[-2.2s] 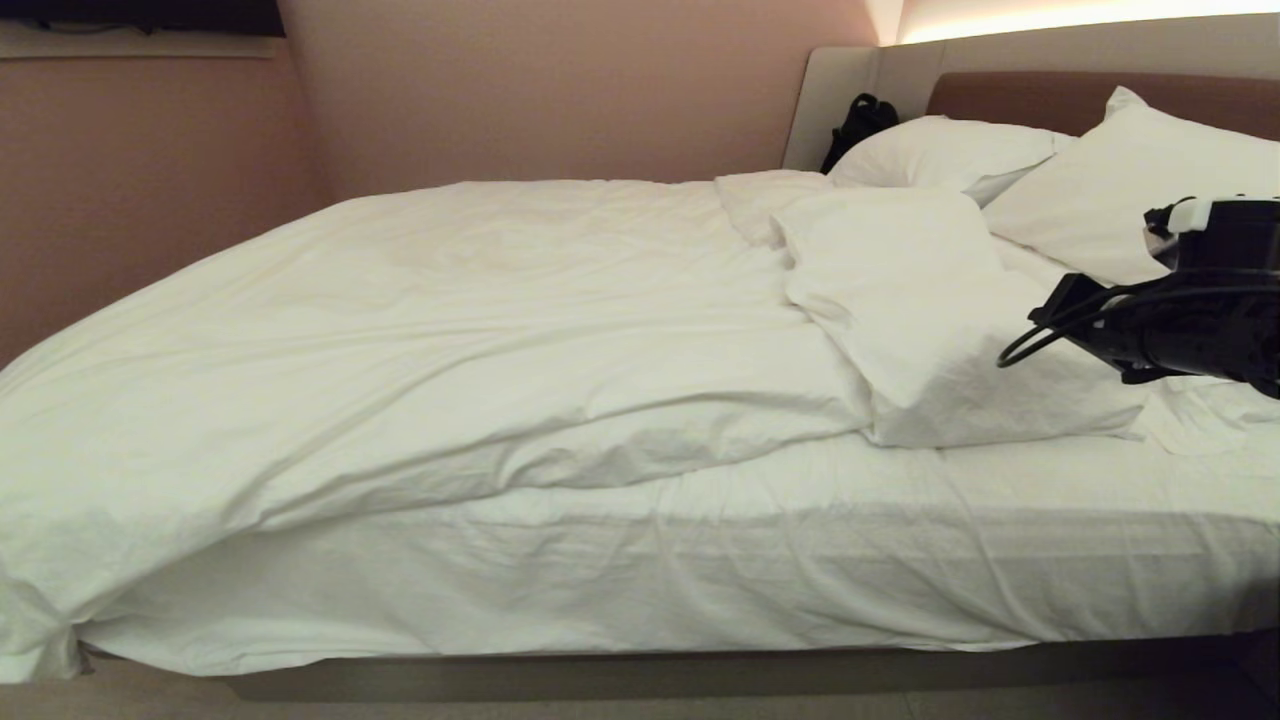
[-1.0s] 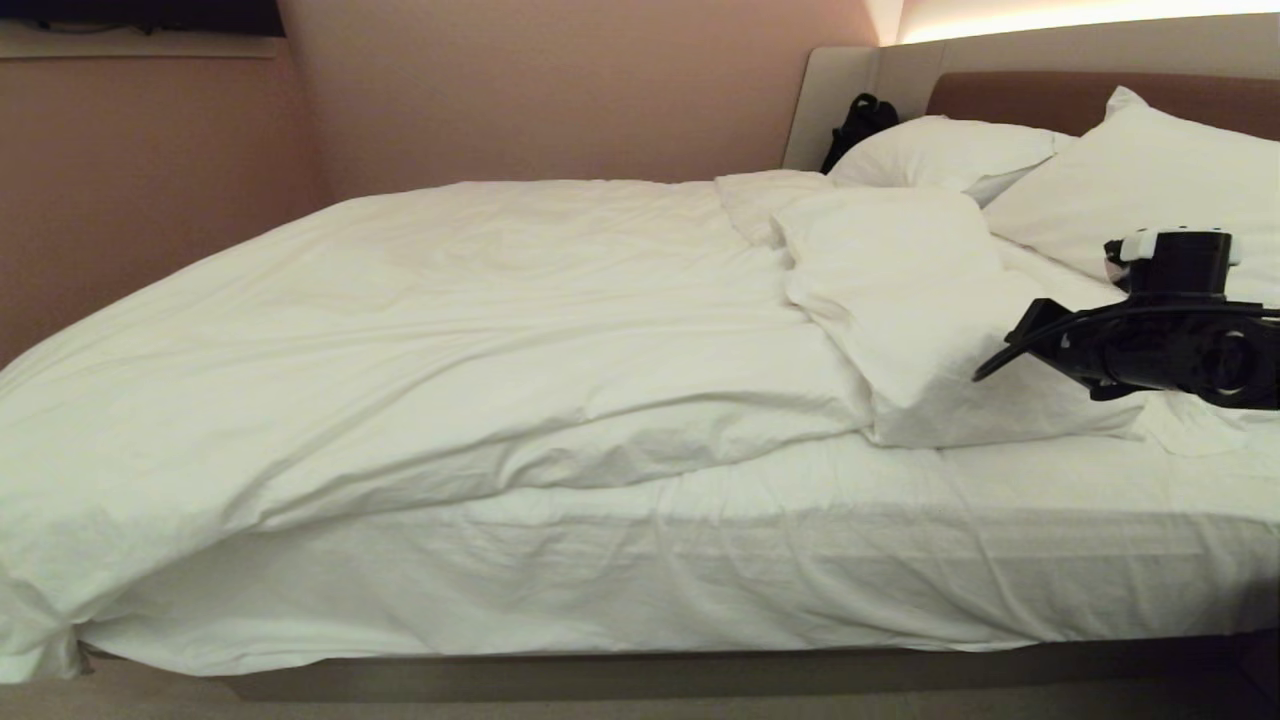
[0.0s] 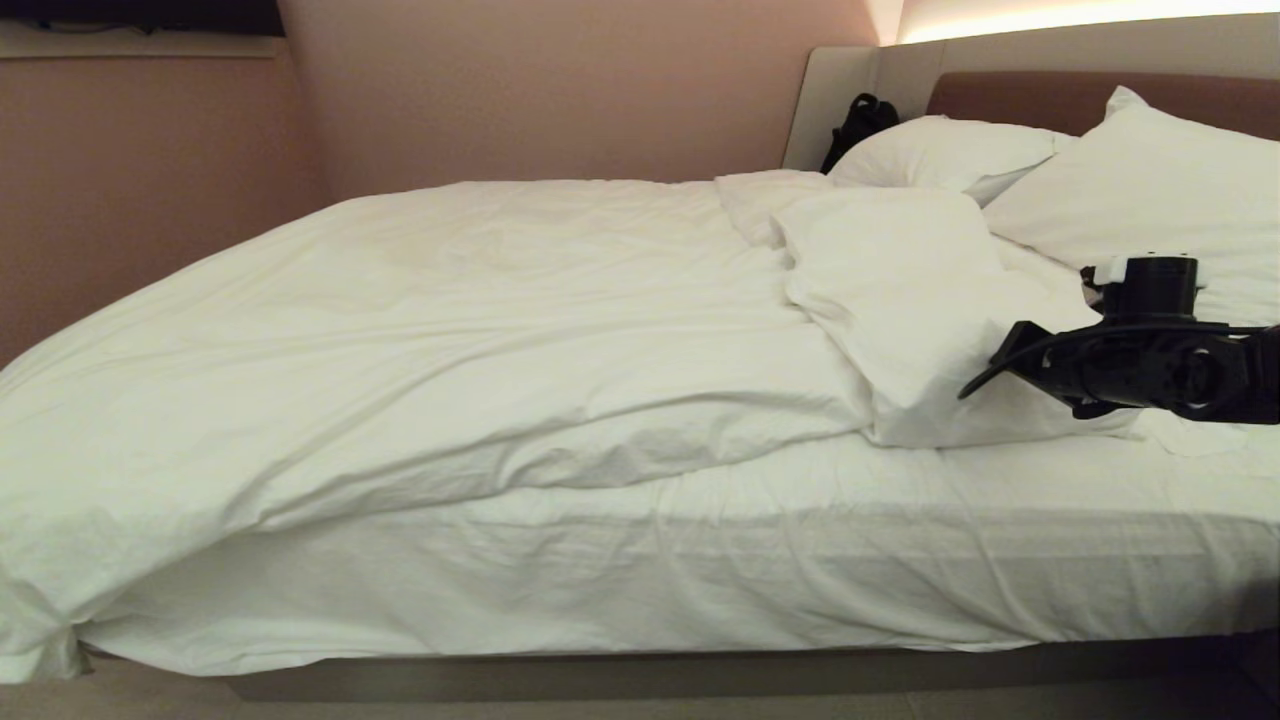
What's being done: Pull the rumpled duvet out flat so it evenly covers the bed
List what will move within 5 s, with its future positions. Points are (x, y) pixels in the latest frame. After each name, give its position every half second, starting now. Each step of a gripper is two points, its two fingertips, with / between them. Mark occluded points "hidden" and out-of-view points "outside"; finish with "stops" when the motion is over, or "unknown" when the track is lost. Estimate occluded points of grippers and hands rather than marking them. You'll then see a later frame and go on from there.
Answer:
robot's right gripper: (981, 353)/(981, 354) (976, 358)/(976, 359) (974, 360)/(974, 360) (994, 335)/(994, 335) (1002, 314)/(1042, 338) (1040, 306)/(1099, 343) (1018, 316)/(1084, 356) (972, 296)/(1034, 343) (958, 262)/(1009, 326) (949, 327)/(999, 398) (936, 343)/(975, 415)

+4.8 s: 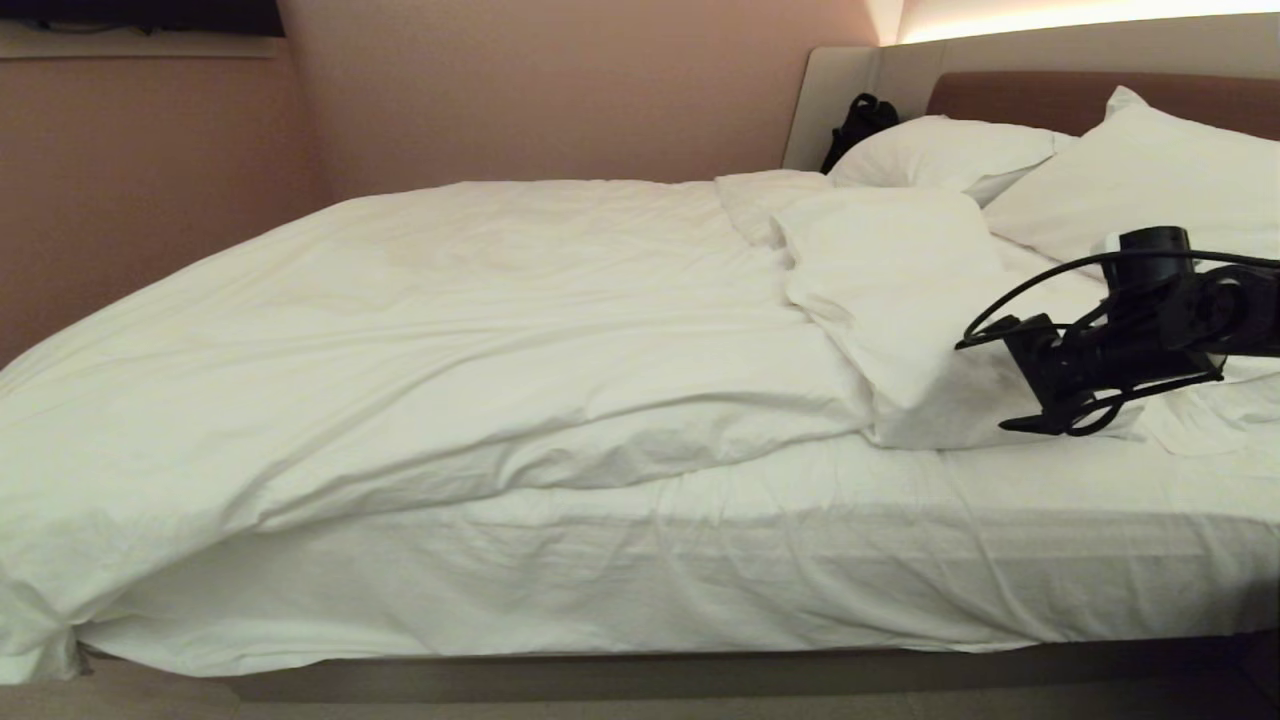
robot's right gripper: (943, 339)/(986, 412) (929, 345)/(965, 416) (920, 351)/(956, 421) (908, 340)/(937, 408) (901, 344)/(920, 392) (906, 364)/(906, 365) (905, 366)/(906, 368) (905, 352)/(905, 353) (910, 299)/(910, 301) (928, 231)/(928, 232) (922, 224)/(922, 226)

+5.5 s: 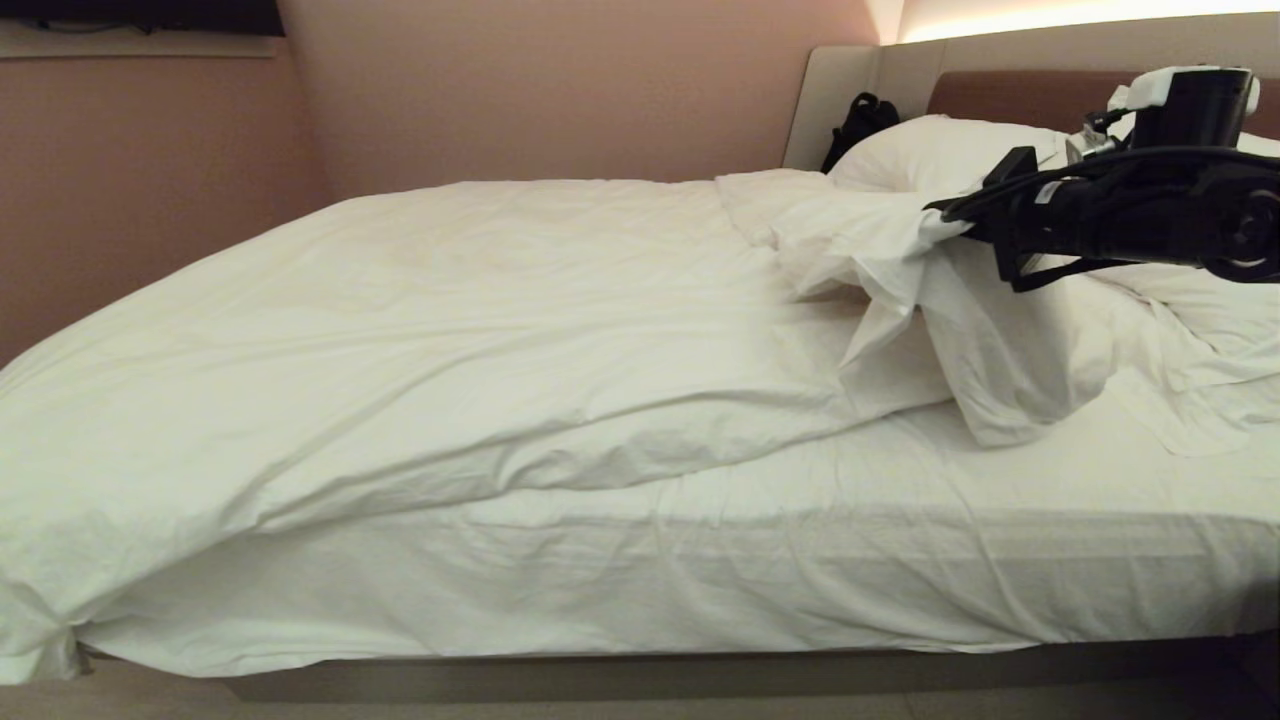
white duvet: (520, 348) (527, 345) (535, 342) (544, 343) (550, 348) (553, 356) (557, 363) stops
robot's right gripper: (909, 207)/(909, 208) (954, 169)/(955, 170) (1021, 140)/(1021, 141) (1061, 140)/(1062, 142) (1039, 227)/(1040, 228) (984, 278)/(1019, 303) (977, 334)/(1047, 372) (1025, 392)/(1126, 437) (960, 430)/(1038, 442) (882, 422)/(882, 422) (846, 404)/(847, 403)

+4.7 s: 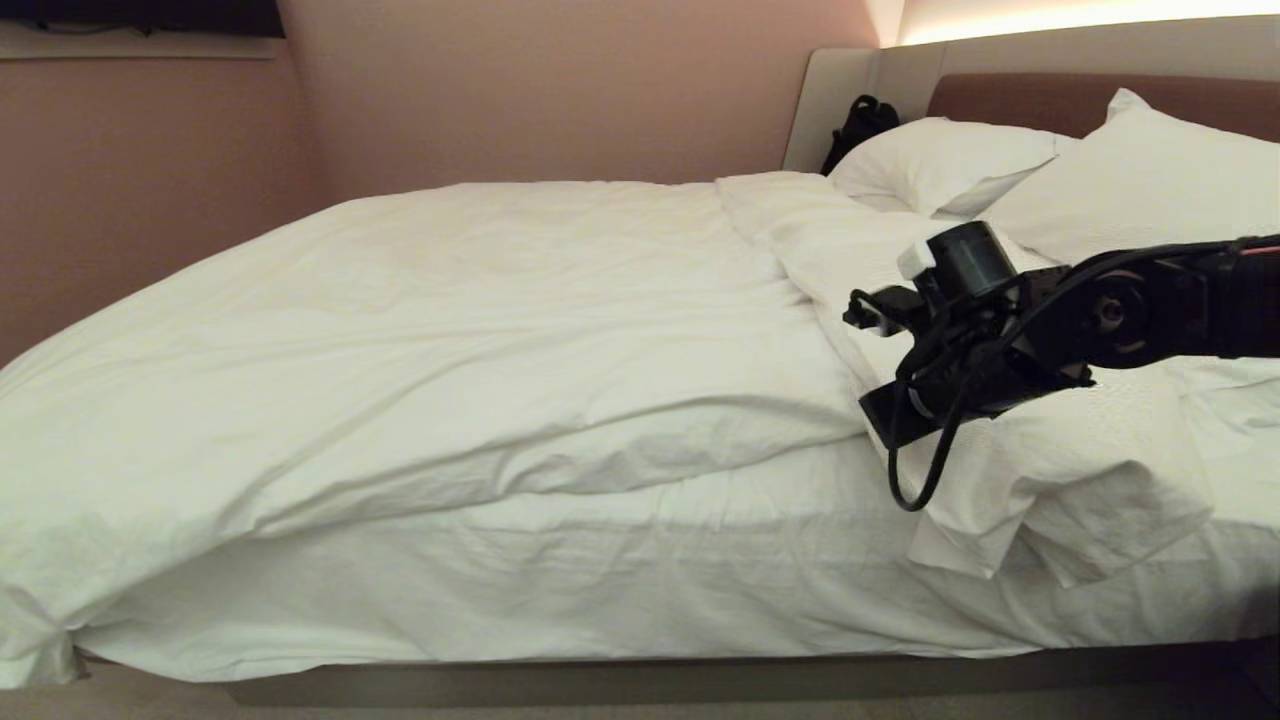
robot's right gripper: (869, 410)/(869, 410) (820, 405)/(821, 404) (801, 448)/(801, 448) (798, 461)/(814, 421) (794, 467)/(820, 407) (796, 457)/(826, 389) (795, 447)/(829, 373) (796, 445)/(832, 371) (782, 437)/(819, 369) (774, 431)/(811, 368) (777, 429)/(809, 376)

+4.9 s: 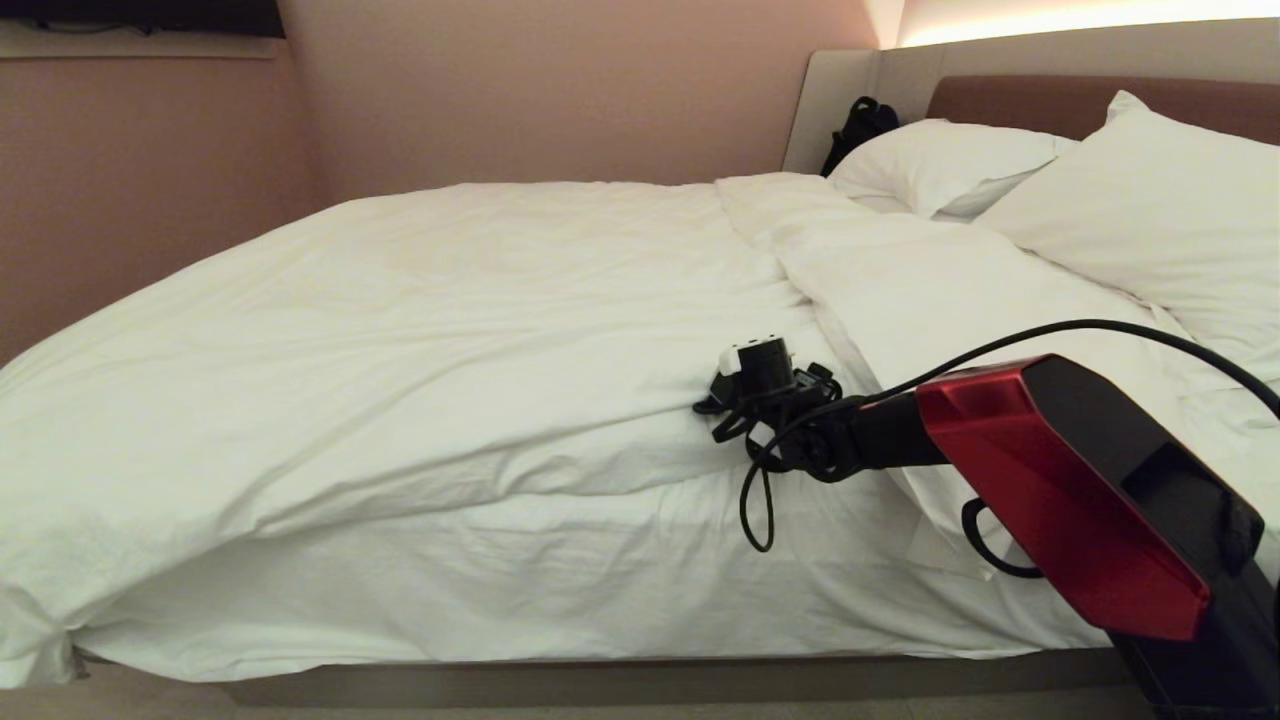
white duvet: (558, 366) (558, 366) (558, 368) (558, 368) (561, 372) (565, 378) (570, 386) (574, 393) (581, 401) (586, 408) (588, 410)
robot's right gripper: (775, 433)/(812, 371) (788, 412)/(800, 392) (805, 385)/(805, 384) (821, 376)/(822, 375) (834, 384)/(835, 383) (841, 396)/(842, 394) (855, 431)/(856, 429) (859, 475)/(860, 473) (879, 531)/(882, 521) (881, 581)/(900, 502) (935, 516)/(1000, 404)

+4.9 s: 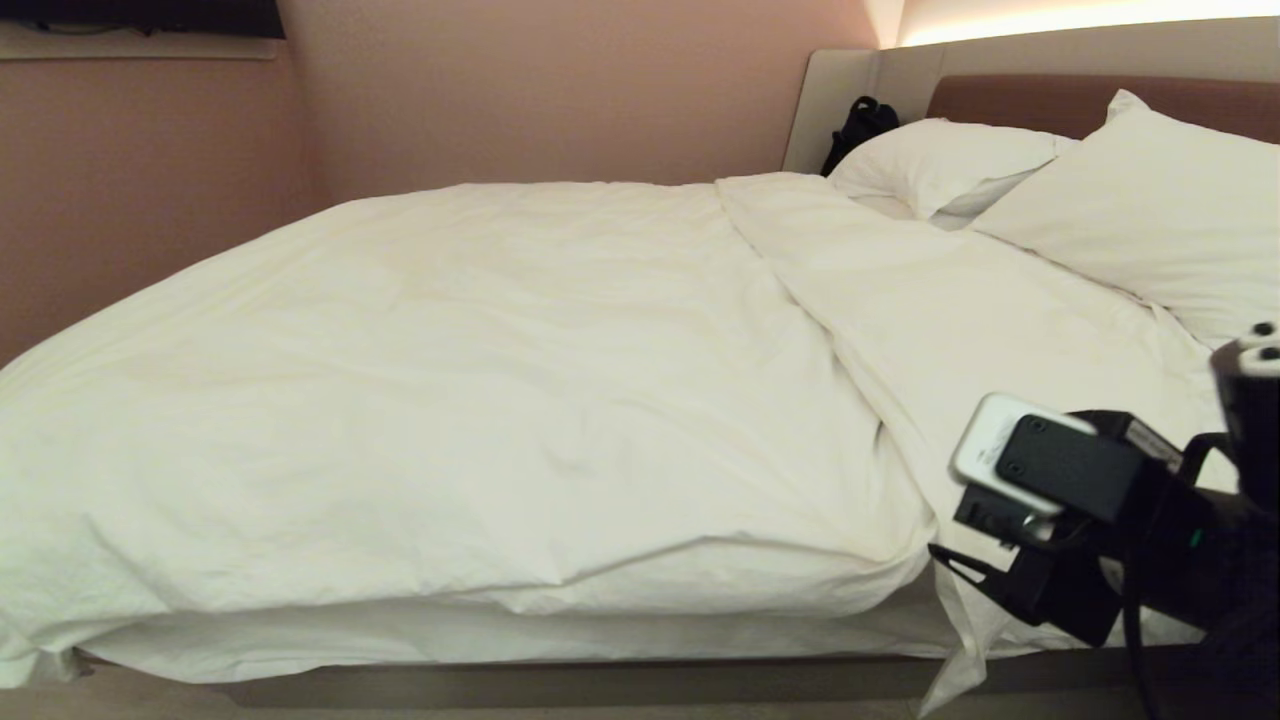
robot's right gripper: (920, 533)/(975, 422) (1033, 432)/(1166, 348) (1233, 400)/outside outside outside outside outside (1259, 599)/(1259, 599) (1194, 579)/(1194, 579) (1233, 559)/(1233, 559) (1257, 512)/(1273, 525)

